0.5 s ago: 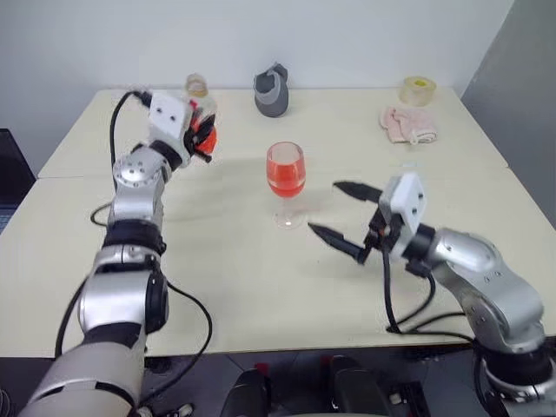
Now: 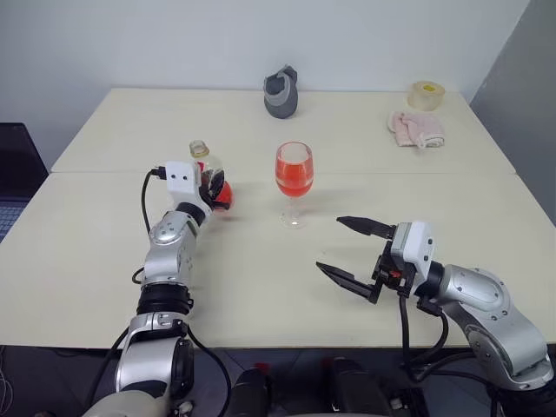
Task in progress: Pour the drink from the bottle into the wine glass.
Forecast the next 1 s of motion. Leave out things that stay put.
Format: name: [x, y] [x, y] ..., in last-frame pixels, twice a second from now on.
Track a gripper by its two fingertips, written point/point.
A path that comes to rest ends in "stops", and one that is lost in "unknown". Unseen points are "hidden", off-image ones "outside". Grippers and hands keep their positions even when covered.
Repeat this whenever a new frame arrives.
left gripper: [193, 170]/[223, 170] [197, 175]/[229, 177] [182, 189]/[231, 194]
right gripper: [315, 262]/[336, 219] [314, 254]/[335, 212] [327, 263]/[349, 226]

